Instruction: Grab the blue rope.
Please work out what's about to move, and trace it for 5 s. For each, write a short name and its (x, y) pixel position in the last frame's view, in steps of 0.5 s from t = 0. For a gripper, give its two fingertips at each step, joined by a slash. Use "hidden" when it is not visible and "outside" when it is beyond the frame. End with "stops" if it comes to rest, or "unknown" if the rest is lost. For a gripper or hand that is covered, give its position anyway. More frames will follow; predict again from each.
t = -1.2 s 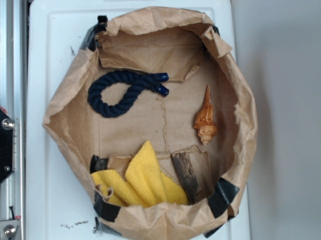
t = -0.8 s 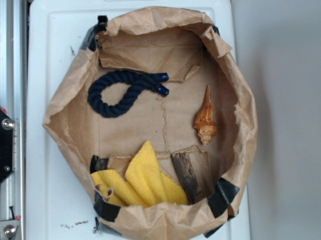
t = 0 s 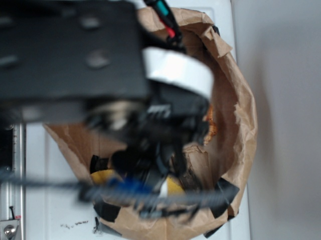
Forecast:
black robot gripper: (153, 193)/(163, 125) (156, 159)/(163, 94) (159, 139)/(162, 75) (160, 139)/(157, 75) (160, 139)/(148, 74) (157, 127)/(139, 66) (154, 108)/(130, 54) (150, 108)/(130, 66) (143, 100)/(134, 79) (142, 102)/(133, 80) (147, 110)/(133, 76)

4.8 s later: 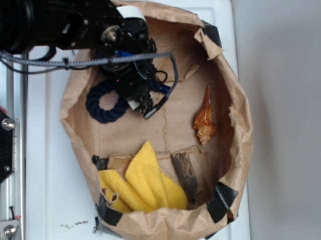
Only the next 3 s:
dark blue rope: (123, 95) (123, 95) (127, 94) (128, 96) (128, 97) (115, 102) (107, 105)
black robot gripper: (142, 103)/(133, 81) (154, 121)/(133, 68) (164, 121)/(143, 69) (167, 116)/(151, 77) (164, 106)/(156, 87) (146, 107)/(140, 86) (135, 108)/(130, 85)

